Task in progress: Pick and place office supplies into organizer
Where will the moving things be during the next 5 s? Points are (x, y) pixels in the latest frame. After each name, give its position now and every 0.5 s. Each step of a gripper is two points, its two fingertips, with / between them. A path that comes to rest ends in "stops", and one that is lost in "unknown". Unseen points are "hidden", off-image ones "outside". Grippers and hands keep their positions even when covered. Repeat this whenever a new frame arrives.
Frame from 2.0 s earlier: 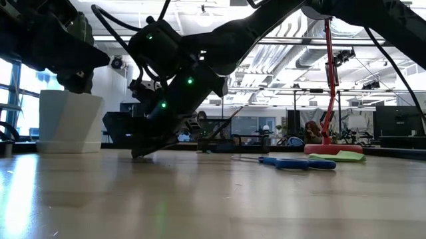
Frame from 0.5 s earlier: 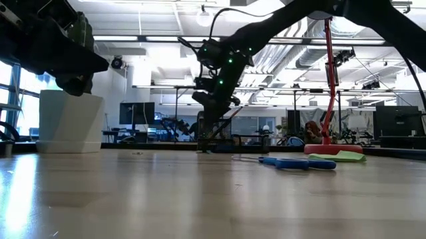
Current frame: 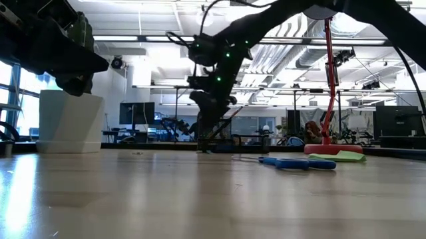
robot's left gripper: (109, 67)/(109, 66) (108, 68)/(108, 67) (109, 69)/(109, 69) (112, 64)/(112, 63) (112, 64)/(111, 64) (111, 64)/(111, 63) (111, 58)/(111, 57) (108, 54)/(108, 53) stops
robot's right gripper: (202, 130)/(209, 128) (205, 148)/(211, 148) (204, 147)/(213, 147) (202, 154)/(211, 153) (197, 158)/(205, 157) (202, 139)/(210, 138) (198, 144)/(206, 145) (196, 152)/(205, 153) (197, 154)/(205, 154) (200, 152)/(200, 152) (201, 138)/(201, 138)

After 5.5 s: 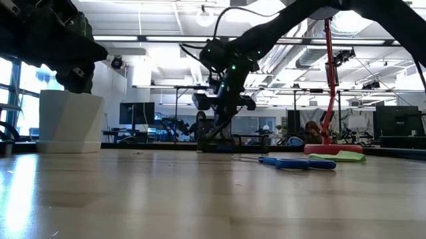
robot's left gripper: (108, 55)/(108, 55) (108, 56)/(108, 55) (107, 66)/(106, 65) (111, 73)/(111, 72) (142, 81)/(143, 80) (140, 116)/(139, 121) (152, 128)/(154, 130) (139, 147)/(145, 150) (134, 153)/(140, 156) (128, 158)/(133, 160) (131, 154)/(137, 157)
robot's right gripper: (215, 125)/(215, 125) (216, 125)/(222, 125) (233, 96)/(241, 94) (278, 102)/(284, 102) (289, 113)/(295, 114) (294, 113)/(298, 114) stops

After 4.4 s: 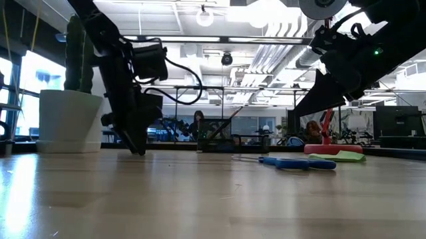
small red binder clip: (138, 153) (138, 153) (139, 153) (140, 153) (140, 153) (141, 153) (142, 154) (143, 154) (147, 155) stops
robot's left gripper: (130, 157)/(135, 159) (130, 156)/(136, 159) (135, 149)/(143, 152) (137, 147)/(146, 149) (136, 151)/(145, 153) (137, 153)/(145, 156) (136, 156)/(142, 157) (140, 157)/(142, 157) (148, 149)/(148, 149) (146, 143)/(146, 144) (146, 140)/(147, 144)

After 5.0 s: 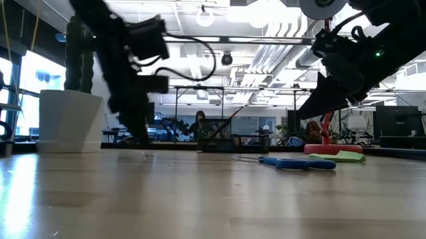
robot's left gripper: (146, 140)/(147, 144) (143, 147)/(145, 149) (143, 146)/(145, 147) (142, 146)/(146, 146) (144, 147)/(147, 148) (144, 154)/(147, 156) (140, 158)/(143, 160) (146, 155)/(147, 155) (179, 125)/(181, 125) (152, 141)/(156, 141) (148, 138)/(155, 139)
robot's right gripper: (297, 116)/(301, 117) (298, 116)/(302, 117) (298, 116)/(302, 117) (298, 116)/(302, 117) (297, 115)/(301, 115) (297, 115)/(301, 115) (297, 115)/(301, 115) (297, 115)/(301, 116) (297, 115)/(301, 116) (298, 116)/(301, 116) (286, 102)/(290, 105)

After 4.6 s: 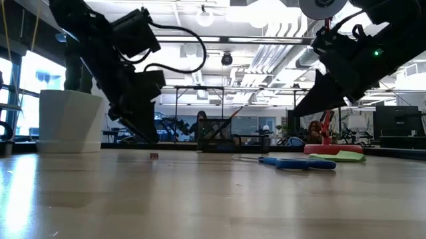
small red binder clip: (154, 155) (154, 155) (154, 155) (155, 155) (155, 155) (155, 155) hidden (164, 154) (188, 145) (198, 151) (206, 156)
robot's left gripper: (152, 140)/(156, 141) (151, 138)/(158, 137) (146, 153)/(154, 154) (151, 152)/(159, 153) (156, 145)/(163, 145) (151, 151)/(158, 152) (152, 156)/(158, 158) (165, 153)/(165, 153) (185, 140)/(185, 140) (199, 121)/(199, 121) (186, 92)/(186, 92)
robot's right gripper: (295, 113)/(299, 114) (285, 100)/(289, 103) (285, 100)/(288, 103) (285, 101)/(289, 103) (286, 102)/(289, 104) (287, 103)/(290, 105) (287, 103)/(290, 106) (287, 103)/(290, 105) (288, 104)/(291, 106) (288, 105)/(292, 107) (259, 100)/(262, 103)

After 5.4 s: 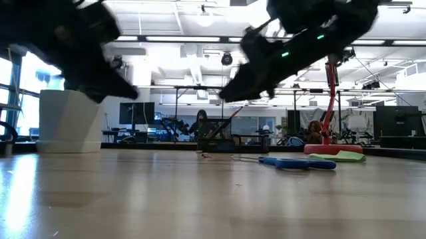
robot's left gripper: (141, 96)/(141, 95) (113, 100)/(113, 100) (113, 102)/(113, 102) stops
robot's right gripper: (222, 96)/(226, 100) (197, 140)/(204, 139) (198, 155)/(207, 154) (202, 156)/(207, 156) (204, 156)/(206, 156) (199, 118)/(201, 119) (214, 113)/(216, 113) (215, 113)/(219, 113) (202, 111)/(208, 114) (192, 122)/(197, 125) (191, 137)/(197, 140)

